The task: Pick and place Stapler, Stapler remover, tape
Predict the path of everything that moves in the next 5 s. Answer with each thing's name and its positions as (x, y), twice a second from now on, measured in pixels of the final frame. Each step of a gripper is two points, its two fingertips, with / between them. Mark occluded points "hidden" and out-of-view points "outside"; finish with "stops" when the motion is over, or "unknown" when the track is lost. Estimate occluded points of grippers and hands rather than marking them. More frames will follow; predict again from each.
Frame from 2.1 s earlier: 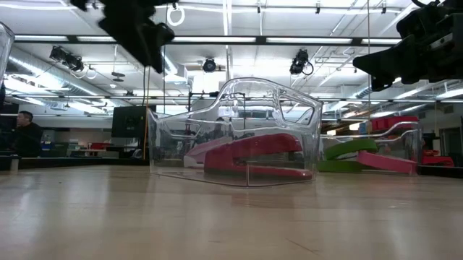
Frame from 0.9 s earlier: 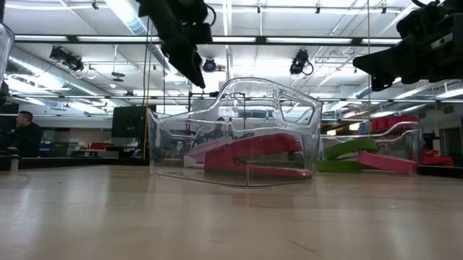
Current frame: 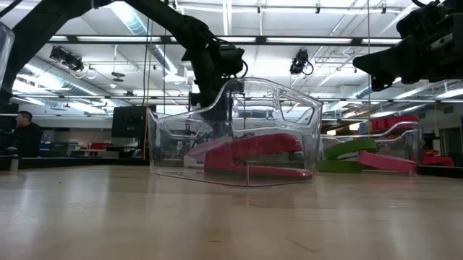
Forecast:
pink and white stapler: (209, 152) (209, 152) (209, 152) (206, 152) (201, 145) (202, 126) (210, 106) (218, 86) (223, 79) (228, 73) (233, 66)
robot's left gripper: (228, 129)/(219, 131) (224, 136)/(211, 140) (221, 147)/(209, 150) (216, 147)/(210, 149) (214, 144)/(209, 146) (217, 108)/(213, 109) (229, 72)/(227, 72) (231, 69)/(228, 69) (246, 46)/(240, 45) (243, 23)/(234, 17) (245, 51)/(231, 47)

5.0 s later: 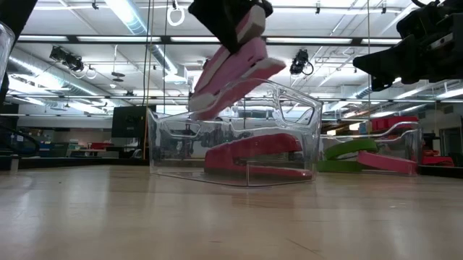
pink and white stapler: (233, 66) (225, 95) (217, 123) (212, 142) (213, 148) stops
robot's left gripper: (245, 51)/(231, 47) (241, 84)/(226, 83) (222, 122)/(206, 123) (225, 126)/(207, 127) (228, 123)/(205, 125) (224, 64)/(213, 61) (235, 33)/(232, 29) (249, 23)/(248, 23) (250, 19)/(249, 19) (247, 34)/(247, 34) (199, 41)/(199, 41)

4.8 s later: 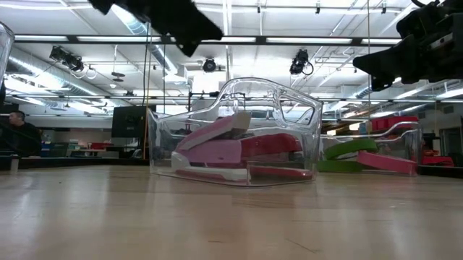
robot's left gripper: (220, 30)/(220, 30) (171, 46)/(171, 46) (139, 56)/(139, 56) (123, 52)/(123, 52) (116, 33)/(116, 33) (107, 34)/(107, 34) (105, 42)/(105, 42) (104, 52)/(104, 52) (104, 52)/(102, 51) (104, 49)/(102, 47) (104, 48)/(102, 47)

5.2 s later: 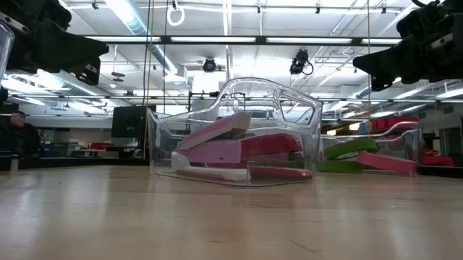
robot's right gripper: (355, 62)/(354, 63) (356, 61)/(354, 62) (360, 44)/(359, 45) (364, 52)/(362, 54) (365, 66)/(363, 67) stops

